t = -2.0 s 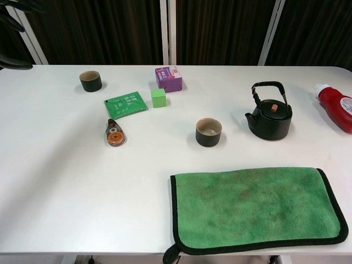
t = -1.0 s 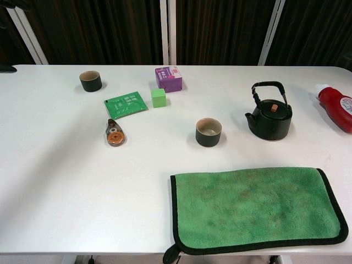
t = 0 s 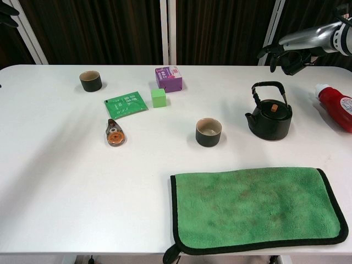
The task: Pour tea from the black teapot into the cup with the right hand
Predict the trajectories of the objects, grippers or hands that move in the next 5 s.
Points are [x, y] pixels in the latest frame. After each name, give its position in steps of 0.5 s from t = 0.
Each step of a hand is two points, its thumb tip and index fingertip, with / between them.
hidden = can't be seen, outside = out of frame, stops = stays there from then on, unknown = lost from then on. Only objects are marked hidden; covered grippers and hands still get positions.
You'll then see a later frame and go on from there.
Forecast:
black teapot: [269, 114] [269, 114] [273, 120] stops
left robot hand: [1, 86]/[17, 26] [3, 88]/[20, 29] [3, 87]/[20, 29] [6, 89]/[23, 30] [11, 90]/[28, 31] [9, 91]/[27, 32] [7, 92]/[25, 33] [5, 92]/[23, 34] [4, 92]/[21, 34] stops
right robot hand: [283, 65]/[258, 57] [273, 71]/[250, 66] [271, 69]/[249, 64] [275, 66]/[249, 60] [283, 69]/[251, 62] [278, 53]/[250, 40] [270, 75]/[255, 55] [263, 88]/[254, 70] [264, 90]/[262, 86] [262, 91]/[267, 95] [265, 97]/[276, 101]

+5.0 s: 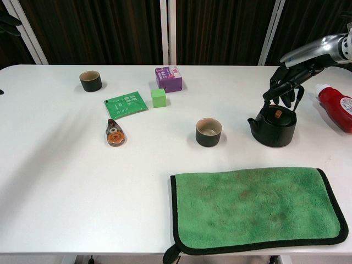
black teapot: [274, 120] [274, 121] [272, 122] [272, 122] [272, 122] [272, 121] [273, 119] [275, 114] [279, 107] [280, 102] [271, 97]
left robot hand: [3, 92]/[20, 35] [1, 92]/[18, 34] [1, 92]/[18, 34] [0, 92]/[17, 35] [1, 97]/[18, 40] [1, 98]/[18, 41] [2, 99]/[18, 42] [2, 100]/[18, 43] [1, 101]/[19, 45] stops
right robot hand: [265, 97]/[276, 101] [260, 103]/[276, 110] [256, 100]/[279, 107] [256, 100]/[284, 104] [255, 101]/[286, 104] [255, 98]/[286, 100] [256, 94]/[284, 94] [260, 90]/[281, 89] [265, 87]/[279, 85] [266, 85]/[281, 81] [259, 78]/[273, 75]

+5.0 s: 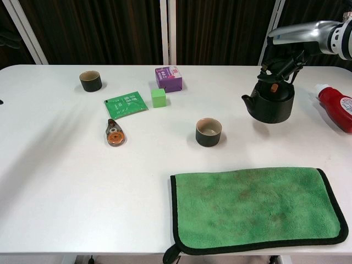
black teapot: [271, 97] [258, 95] [252, 94] [247, 99] [239, 100] [236, 99] [237, 98] [238, 96] [238, 95] [237, 96] [230, 93]
left robot hand: [2, 102]/[19, 46] [4, 103]/[21, 47] [6, 103]/[23, 48] [7, 100]/[23, 45] [6, 96]/[22, 41] [4, 94]/[19, 38] [3, 93]/[17, 37] stops
right robot hand: [259, 78]/[273, 75] [247, 75]/[261, 73] [241, 77]/[254, 72] [234, 84]/[246, 80] [225, 89]/[236, 83] [220, 90]/[231, 84] [221, 92]/[231, 85] [222, 92]/[232, 83] [222, 91]/[232, 82] [221, 91]/[231, 83] [214, 83]/[227, 77]

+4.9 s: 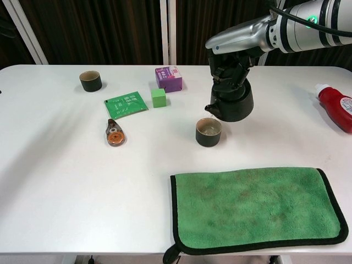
black teapot: [231, 96] [225, 84] [260, 92] [269, 105] [268, 114] stops
left robot hand: [1, 92]/[15, 36] [1, 94]/[15, 38] [4, 99]/[21, 44] outside outside outside outside outside outside outside outside
right robot hand: [215, 87]/[227, 81] [213, 64]/[227, 61] [251, 71]/[265, 68] [261, 86]/[274, 82] [260, 98]/[274, 93] [261, 101]/[275, 96] [260, 102]/[275, 97] [262, 113]/[273, 97] [259, 113]/[266, 98] [257, 111]/[264, 94] [261, 85]/[245, 48]

